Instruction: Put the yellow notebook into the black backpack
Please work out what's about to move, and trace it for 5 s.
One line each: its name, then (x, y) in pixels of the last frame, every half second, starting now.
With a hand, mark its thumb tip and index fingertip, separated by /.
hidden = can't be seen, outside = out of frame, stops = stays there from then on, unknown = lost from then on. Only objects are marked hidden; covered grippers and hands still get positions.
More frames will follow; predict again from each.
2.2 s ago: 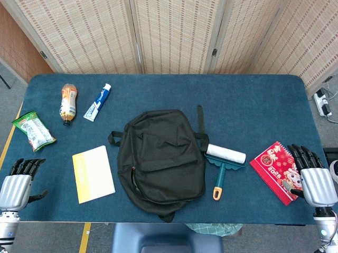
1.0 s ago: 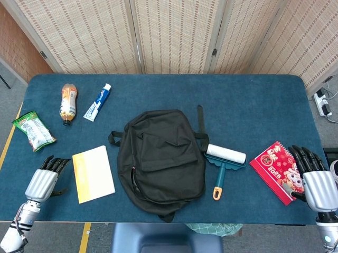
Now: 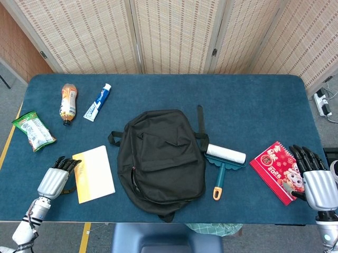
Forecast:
yellow and white notebook: (93, 174) (97, 172) (99, 170) (105, 168) (111, 167) (115, 164) (119, 164) (119, 162) (118, 161) (112, 159) (100, 157)
left robot hand: (77, 186)/(81, 161) (81, 184)/(86, 159) (83, 180)/(87, 159) (89, 177)/(94, 158) (98, 176)/(102, 157) (105, 174)/(111, 155) (110, 176)/(115, 159) (110, 172)/(114, 162) (109, 170)/(111, 164) (103, 169)/(104, 163) (90, 165)/(90, 161)
right robot hand: (283, 184)/(289, 147) (283, 184)/(290, 147) (284, 184)/(291, 148) (284, 184)/(292, 148) (285, 184)/(293, 148) (285, 184)/(293, 148) (285, 184)/(294, 148) (285, 184)/(294, 148) (285, 184)/(294, 148) (280, 184)/(288, 148) (260, 187)/(259, 153)

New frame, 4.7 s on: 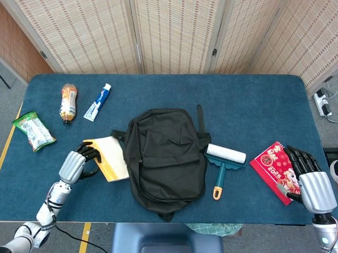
yellow and white notebook: (107, 159) (95, 156) (93, 157) (93, 158) (94, 158) (95, 158) (96, 158) (104, 164) (128, 174) (147, 187) (153, 183)
black backpack: (165, 160) (164, 160) (163, 160) (163, 160) (163, 160) (163, 160) (163, 160) (162, 160) (161, 160) (160, 160) (155, 158)
left robot hand: (99, 168)/(100, 162) (83, 163)/(82, 160) (80, 165)/(79, 162) (80, 166)/(79, 164) (80, 167)/(79, 164) (81, 167)/(81, 164) (81, 168)/(81, 165) (90, 174)/(90, 171) (111, 188)/(114, 184) (129, 199)/(133, 196) (148, 197)/(152, 195)
right robot hand: (277, 184)/(284, 148) (248, 189)/(242, 157) (211, 199)/(199, 174) (191, 201)/(178, 180) (189, 195)/(178, 174) (188, 193)/(178, 173) (181, 188)/(174, 175) (169, 164)/(164, 150) (155, 147)/(154, 134) (152, 141)/(152, 128) (140, 148)/(138, 134)

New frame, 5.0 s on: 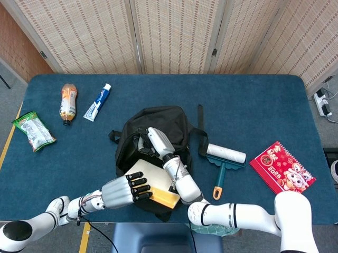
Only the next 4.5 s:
yellow and white notebook: (153, 183) (156, 178) (154, 169) (150, 162) (149, 158) (151, 160) (152, 161) (152, 161) hidden hidden
left robot hand: (148, 197)/(152, 195) (153, 189)/(158, 186) (152, 176)/(157, 171) (142, 161)/(143, 152) (138, 158)/(136, 147) (138, 160)/(138, 146) (124, 173)/(124, 155) (101, 176)/(101, 161) (82, 168)/(80, 152) (55, 173)/(52, 152)
right robot hand: (140, 148)/(138, 134) (138, 151)/(136, 137) (137, 153)/(135, 139) (138, 154)/(136, 140) (138, 154)/(137, 140) (143, 149)/(142, 135) (147, 150)/(145, 135) (146, 163)/(146, 143) (174, 170)/(174, 139) (242, 165)/(240, 134)

